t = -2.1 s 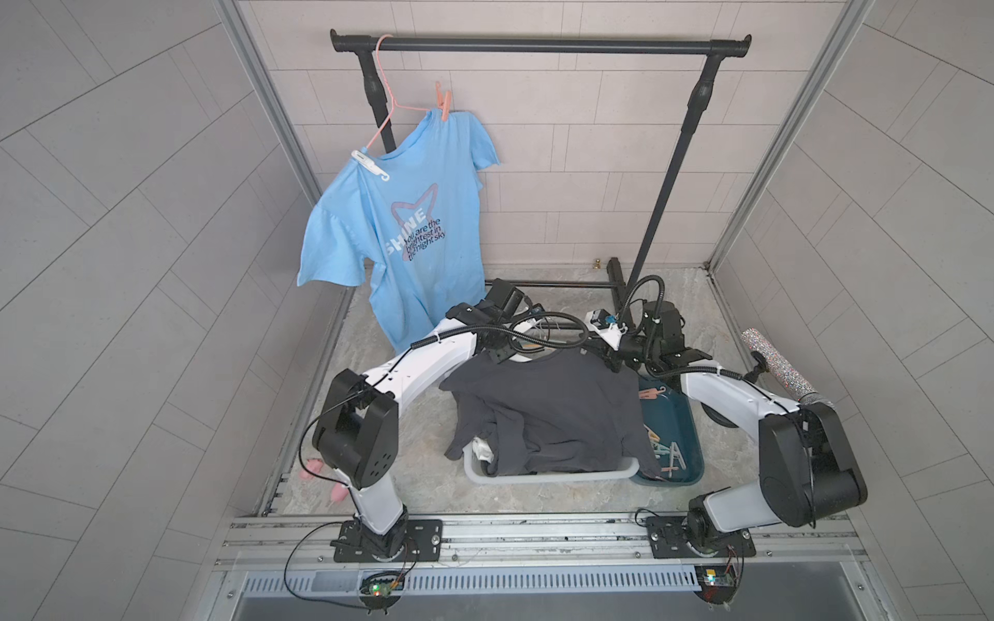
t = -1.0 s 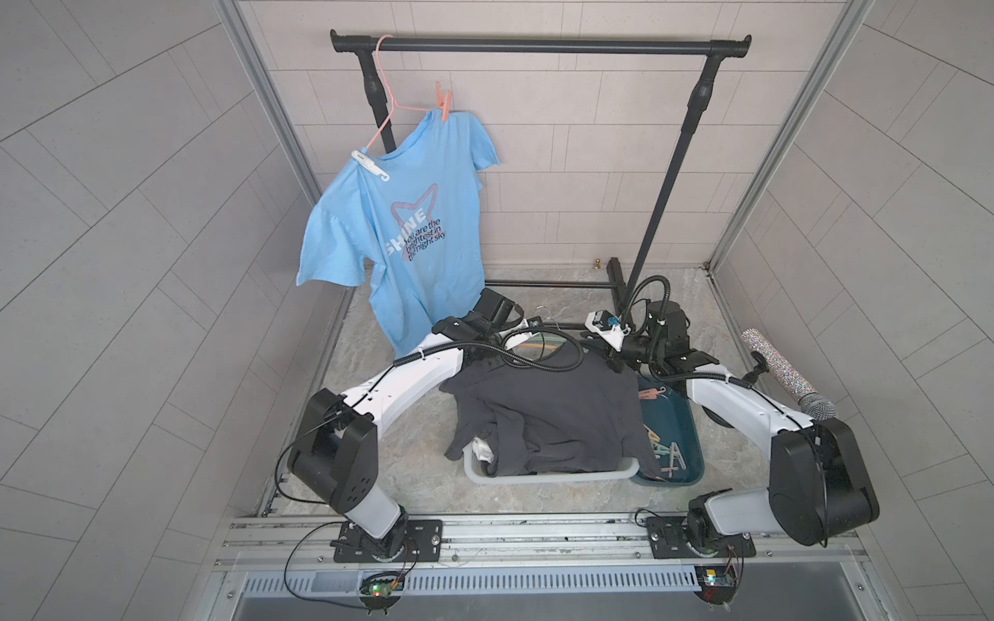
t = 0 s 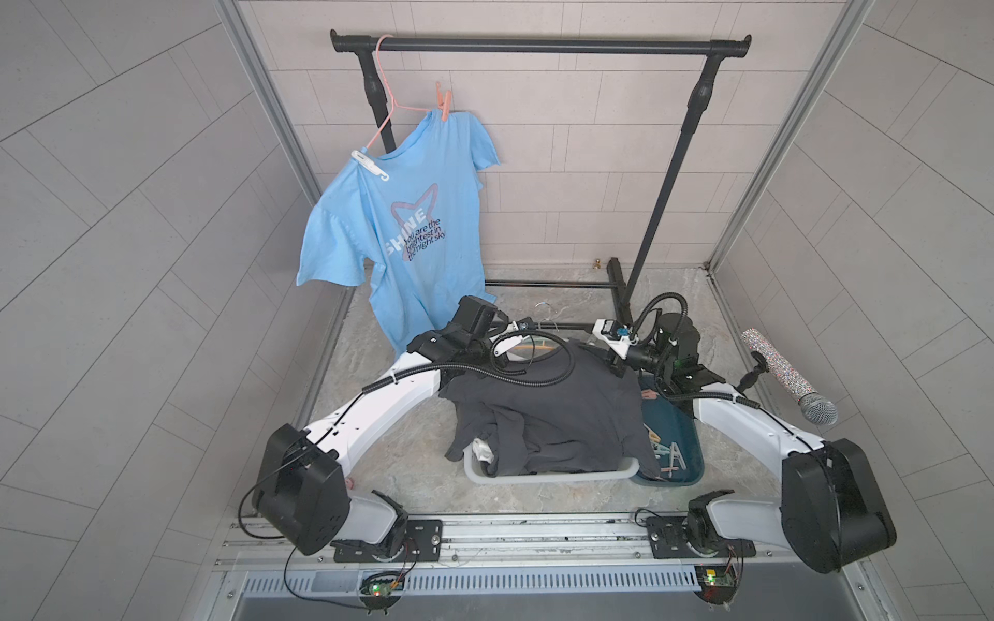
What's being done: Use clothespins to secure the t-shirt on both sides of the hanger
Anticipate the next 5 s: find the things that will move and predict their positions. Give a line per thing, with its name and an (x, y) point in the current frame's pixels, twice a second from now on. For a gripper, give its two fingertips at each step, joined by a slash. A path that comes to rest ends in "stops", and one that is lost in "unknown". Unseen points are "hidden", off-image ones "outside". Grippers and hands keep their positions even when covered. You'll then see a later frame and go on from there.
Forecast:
pink clothespin: (652, 393) (652, 393) (652, 393) (652, 393) (652, 393) (653, 391) (656, 388) (665, 373) (610, 349) (592, 348) (595, 346)
left gripper: (525, 345)/(520, 351) (525, 348)/(520, 354) (524, 347)/(519, 354) (516, 353)/(509, 361) (504, 365)/(498, 373) (500, 369)/(494, 378) (499, 369)/(493, 378) (505, 379)/(499, 388) (573, 404)/(567, 415) (587, 388)/(581, 402) (591, 382)/(585, 395)
right gripper: (589, 340)/(590, 349) (592, 332)/(598, 345) (652, 361)/(652, 377) (658, 396)/(657, 408) (652, 393)/(654, 404) (652, 390)/(655, 400) (657, 384)/(656, 394) (671, 362)/(665, 379) (609, 338)/(609, 351) (595, 342)/(595, 352) (599, 341)/(597, 352)

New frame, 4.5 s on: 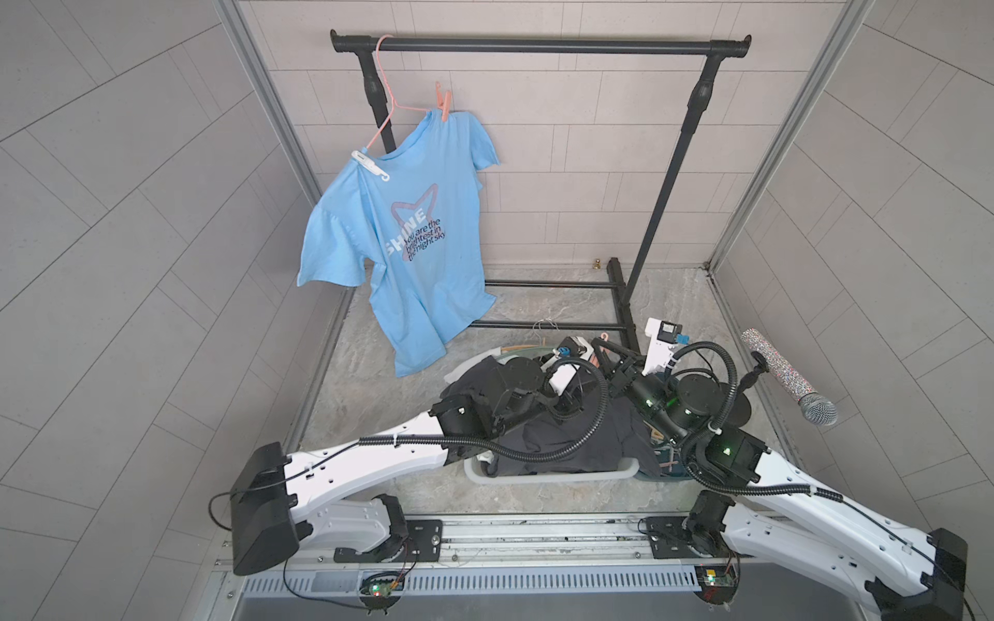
left gripper: (587, 388)/(581, 402) (591, 382)/(585, 395) (591, 373)/(588, 384) (581, 356)/(585, 363) (582, 356)/(587, 367) (581, 353)/(587, 368) (531, 333)/(534, 352) (453, 306)/(449, 326) stops
right gripper: (595, 342)/(595, 352) (599, 341)/(597, 352) (604, 344)/(603, 356) (608, 359)/(612, 375) (594, 362)/(587, 379) (590, 360)/(588, 374) (569, 367)/(573, 376) (544, 380)/(551, 385) (511, 374)/(519, 380) (503, 368)/(511, 374) (493, 376)/(504, 381)

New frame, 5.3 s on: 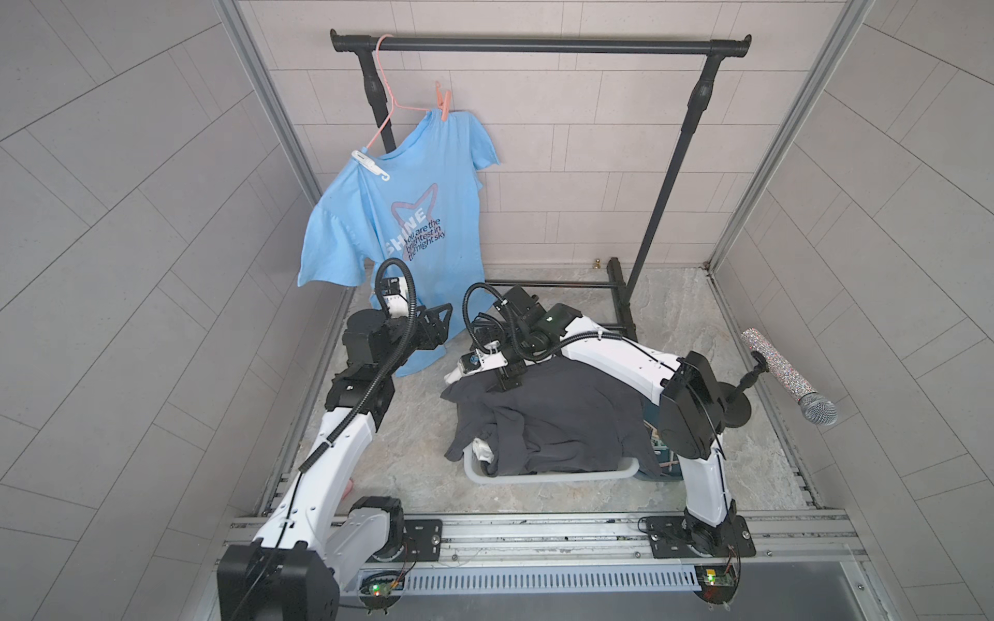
left gripper: (452, 304)/(447, 326) (455, 304)/(449, 326) (454, 306)/(449, 327) (454, 307)/(449, 327) (453, 307)/(449, 328) (452, 307)/(447, 328) (450, 310)/(446, 332) (469, 298)/(458, 321) (517, 324)/(500, 342) (536, 340)/(527, 348) (552, 331)/(545, 339)
right gripper: (485, 385)/(500, 390) (517, 321)/(537, 345) (529, 327)/(546, 345) (541, 333)/(554, 345) (539, 332)/(550, 343) (540, 334)/(548, 342) (552, 322)/(558, 330) (561, 323)/(565, 331) stops

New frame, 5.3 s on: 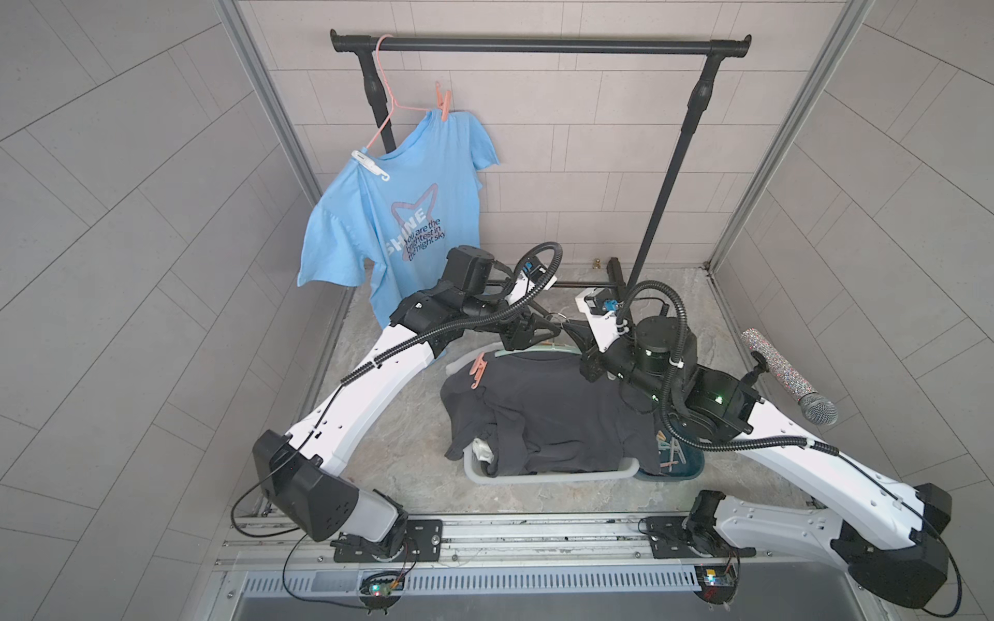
dark gray t-shirt: (550, 410) (550, 410) (540, 388) (518, 364) (504, 365) (505, 368) (506, 370) (508, 373) (528, 378) (549, 382) (555, 381)
mint green hanger: (544, 348) (544, 348) (523, 316) (497, 283) (490, 282) (490, 288) (491, 293) (493, 297) (523, 308) (555, 311) (560, 312)
pink clothespin: (478, 371) (477, 374) (441, 350) (413, 335) (413, 342) (415, 351) (417, 360) (422, 369) (463, 379) (494, 382) (501, 386)
white clothespin: hidden hidden (598, 329) (578, 279) (566, 269) (568, 275) (569, 278) (571, 278) (596, 280) (632, 280) (641, 279)
left gripper: (562, 326)/(556, 334) (562, 323)/(556, 329) (526, 286)/(522, 295) (495, 247)/(491, 261) (488, 247)/(484, 263) (488, 255)/(483, 270) (488, 261)/(483, 275) (484, 265)/(482, 281) (431, 282)/(476, 316) (432, 350)/(463, 378) (463, 379)/(478, 396)
right gripper: (564, 323)/(568, 329) (565, 320)/(582, 309) (659, 290)/(686, 271) (634, 315)/(652, 296) (534, 340)/(545, 327) (497, 320)/(508, 313) (476, 303)/(487, 300) (479, 293)/(490, 290) (511, 304)/(521, 301) (546, 305)/(555, 301) (554, 306)/(563, 301)

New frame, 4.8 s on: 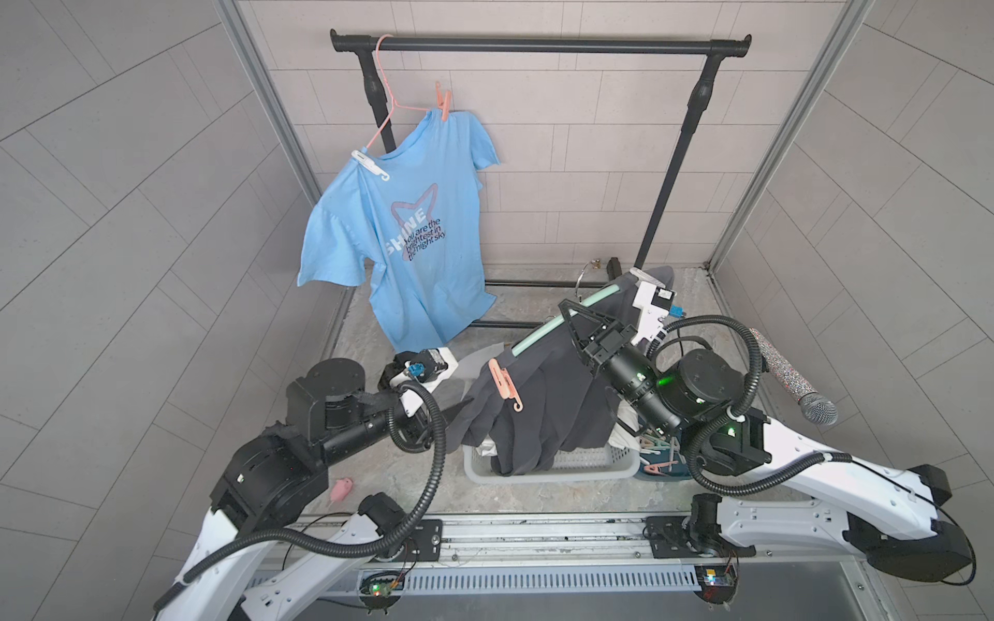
dark gray t-shirt: (556, 382) (554, 380) (540, 383) (525, 364) (519, 330) (517, 289) (517, 246) (516, 225) (513, 225) (479, 206) (477, 189)
mint green hanger: (565, 312) (554, 312) (548, 314) (525, 285) (503, 235) (485, 190) (468, 146) (470, 124) (490, 120) (459, 104) (448, 84)
pink clothespin: (505, 383) (497, 390) (488, 390) (455, 376) (428, 349) (416, 319) (410, 289) (428, 251) (466, 205) (443, 167) (431, 150)
white clothespin: (646, 279) (635, 278) (627, 279) (616, 250) (602, 189) (587, 127) (572, 66) (559, 53) (546, 82) (505, 71) (496, 44)
left gripper: (453, 382)/(472, 401) (474, 376)/(485, 391) (478, 385)/(480, 394) (444, 375)/(446, 382) (428, 357)/(431, 365) (424, 332)/(427, 340) (423, 305)/(427, 311) (436, 269)/(439, 276) (463, 225)/(461, 234) (447, 192)/(445, 201) (437, 175)/(436, 184)
right gripper: (559, 306)/(568, 301) (548, 306)/(558, 301) (545, 303)/(554, 298) (579, 338)/(588, 336) (555, 389)/(566, 401) (568, 353)/(575, 373) (595, 285)/(595, 309) (588, 255)/(585, 278) (551, 259)/(549, 275) (521, 246)/(521, 265) (506, 244)/(506, 264)

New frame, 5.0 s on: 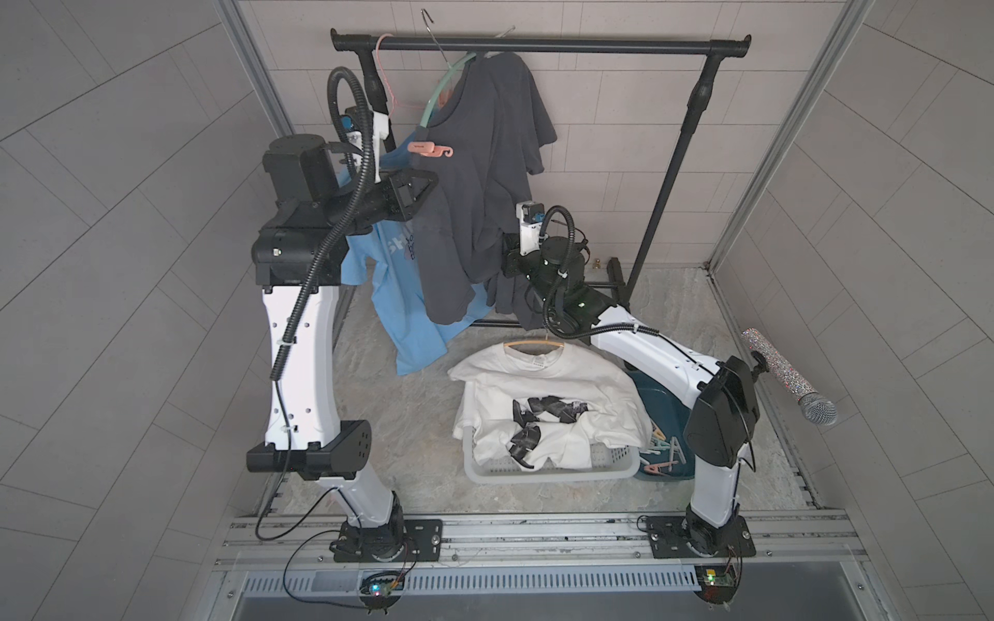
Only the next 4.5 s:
dark gray t-shirt: (477, 188) (481, 189) (474, 205) (443, 225) (447, 217) stops
mint green hanger: (447, 82) (451, 85) (450, 99) (438, 104) stops
pink clothespin: (430, 149) (436, 148) (435, 160) (416, 152) (405, 154) stops
white clothespin: (495, 42) (498, 49) (495, 70) (481, 87) stops
left gripper: (436, 174)/(435, 183) (443, 171)/(442, 180) (438, 183)/(436, 193) (413, 197)/(410, 228) (398, 236)/(396, 281) (444, 317)/(436, 345) (506, 355)/(491, 378) stops
right gripper: (505, 244)/(505, 264) (499, 245)/(499, 265) (486, 261)/(489, 283) (469, 279)/(481, 304) (567, 300)/(576, 332) (651, 391)/(651, 416) (658, 406)/(656, 427) (649, 413)/(650, 432) (648, 421)/(652, 434) (654, 421)/(657, 432)

